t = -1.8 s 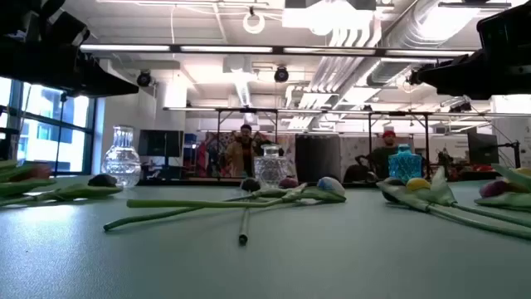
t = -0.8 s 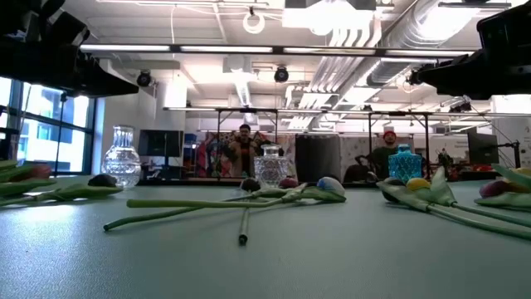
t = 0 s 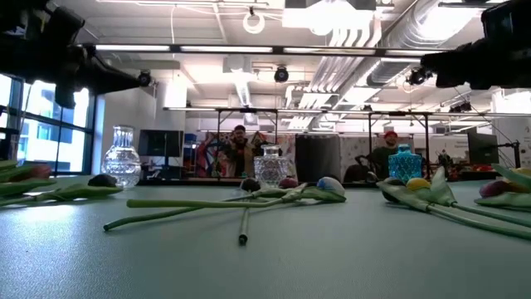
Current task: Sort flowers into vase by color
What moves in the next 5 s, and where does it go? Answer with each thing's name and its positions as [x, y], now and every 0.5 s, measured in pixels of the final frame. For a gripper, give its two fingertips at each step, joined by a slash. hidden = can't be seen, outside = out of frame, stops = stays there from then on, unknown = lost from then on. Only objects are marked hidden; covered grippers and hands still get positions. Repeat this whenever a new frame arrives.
yellow tulip: [517, 178] [517, 178] [517, 178] [517, 178] [517, 178] [517, 178] [515, 174] [507, 157] [498, 139] [479, 114] [427, 74]
robot's left gripper: [140, 83]/[140, 83] [133, 30]/[133, 30] [131, 34]/[131, 34] [131, 9]/[131, 9] [162, 69]/[161, 53] [186, 71]/[186, 56] [191, 88]/[193, 74] [193, 92]/[195, 79] stops
robot's right gripper: [422, 59]/[422, 59] [415, 43]/[415, 43] [411, 93]/[411, 93] [448, 92]/[448, 92] [492, 104]/[511, 105] [514, 130]/outside [521, 176]/outside [527, 186]/outside [519, 176]/[519, 176] [457, 110]/[457, 110] [406, 42]/[406, 42]

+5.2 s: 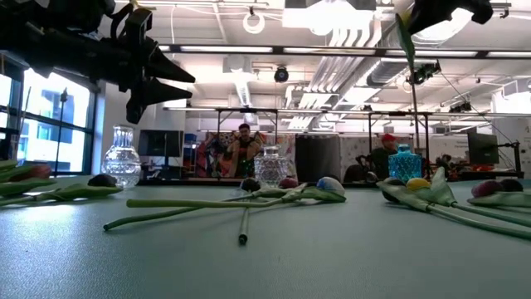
yellow tulip: [409, 63] [416, 68] [407, 70] [398, 71] [398, 75] [397, 78] [394, 105] [382, 105] stops
robot's left gripper: [193, 94]/[196, 82] [193, 94]/[196, 82] [192, 98]/[195, 85] [191, 101]/[194, 90] [191, 102]/[194, 90] [189, 106]/[192, 95] [189, 106]/[192, 94] [188, 109]/[191, 97] [188, 108]/[190, 95] [175, 117]/[174, 104] [169, 120]/[167, 106]
robot's right gripper: [406, 34]/[406, 34] [413, 34]/[413, 34] [401, 33]/[401, 33] [395, 40]/[395, 40] [395, 35]/[395, 35] [392, 48]/[392, 48] [389, 81]/[390, 80] [377, 78]/[393, 81] [356, 58]/[371, 67] [373, 101]/[392, 110] [401, 157]/[423, 161]

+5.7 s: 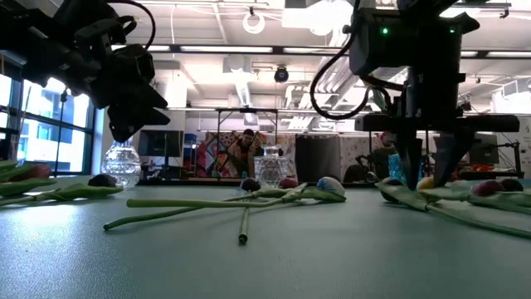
yellow tulip: [460, 196] [476, 197] [480, 200] [478, 201] [461, 174] [440, 136] [424, 105] [412, 76] [409, 70] [402, 76] [398, 81]
robot's left gripper: [169, 122]/[167, 108] [167, 126]/[165, 112] [169, 132]/[169, 120] [169, 132]/[169, 121] [170, 133]/[171, 122] [180, 119]/[182, 108] [200, 104]/[202, 92] [232, 72]/[235, 61] [232, 76]/[235, 65] [231, 79]/[234, 68] [231, 81]/[234, 70]
robot's right gripper: [414, 188]/[435, 188] [431, 186]/[456, 188] [449, 186]/[475, 187] [455, 205]/[467, 206] [433, 180]/[434, 180] [412, 103]/[412, 104] [404, 75]/[404, 75] [415, 43]/[415, 43] [417, 32]/[417, 32] [403, 43]/[403, 43] [396, 51]/[396, 51]

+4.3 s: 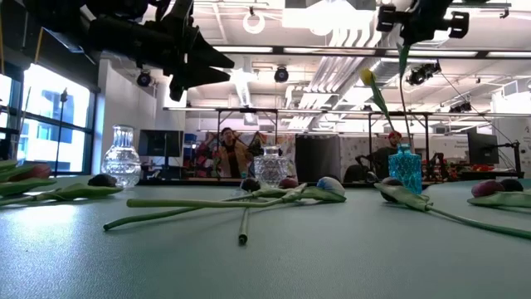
yellow tulip: [402, 75] [401, 77] [396, 80] [394, 73] [395, 80] [392, 99] [390, 104] stops
robot's left gripper: [232, 77]/[235, 66] [231, 81]/[234, 70] [229, 86]/[231, 75] [227, 88]/[230, 77] [227, 89]/[230, 79] [226, 90]/[230, 81] [204, 125]/[209, 116] [201, 128]/[206, 118] [149, 146]/[155, 140] [78, 142]/[84, 138] outside/[8, 129]
robot's right gripper: [405, 43]/[405, 43] [402, 46]/[402, 46] [397, 57]/[397, 57] [395, 36]/[395, 36] [394, 46]/[394, 46] [389, 74]/[397, 75] [398, 57]/[413, 64] [382, 38]/[393, 51] [346, 64]/[357, 78] [317, 85]/[330, 100] [324, 94]/[339, 108]

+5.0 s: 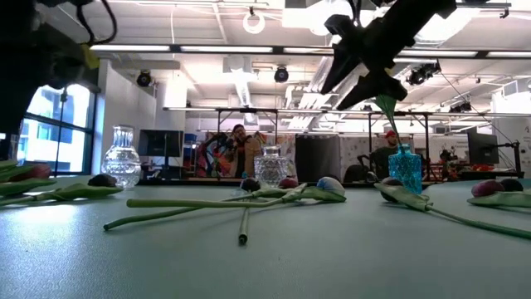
yellow tulip: [8, 169] [8, 169] [8, 169] [10, 175] [49, 143] [98, 101] [50, 141] [39, 165] [38, 172] stops
dark red tulip: [24, 175] [24, 175] [24, 175] [25, 174] [58, 132] [98, 80] [61, 150] [54, 177] [55, 183] stops
robot's left gripper: outside/[8, 129] outside outside outside outside [114, 84]/[114, 84] [12, 134]/[17, 133] [25, 132]/[36, 129] [43, 164]/[52, 162] [42, 166]/[51, 164] [26, 174]/[34, 173]
robot's right gripper: [324, 94]/[339, 108] [327, 97]/[341, 109] [329, 99]/[343, 111] [331, 101]/[344, 113] [331, 102]/[344, 113] [300, 52]/[309, 75] [311, 61]/[323, 83] [311, 59]/[323, 82] [315, 52]/[326, 76] [317, 52]/[329, 76] [320, 55]/[333, 80]

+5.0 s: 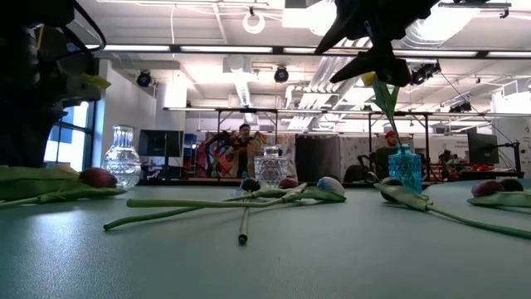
yellow tulip: [38, 175] [43, 159] [47, 142] [50, 131] [52, 121] [52, 137] [50, 170] [51, 172] [76, 143] [138, 72] [203, 35]
dark red tulip: [55, 183] [58, 172] [61, 162] [63, 152] [65, 143] [61, 156] [53, 184] [54, 185] [54, 183] [53, 179] [53, 179]
robot's left gripper: [26, 174]/[34, 173] [32, 190]/[40, 188] [61, 146]/[61, 146] [60, 147]/[63, 146] [75, 131]/[75, 131] [55, 125]/[59, 123] [61, 154]/[67, 152] [65, 174]/[73, 172] [92, 139]/[92, 139] [198, 35]/[198, 34] outside
robot's right gripper: [320, 55]/[333, 80] [318, 56]/[332, 80] [315, 52]/[329, 76] [315, 52]/[329, 76] [315, 52]/[329, 76] [313, 50]/[330, 79] [314, 55]/[330, 80] [314, 55]/[331, 81] [314, 56]/[330, 82] [290, 5]/[299, 36] outside

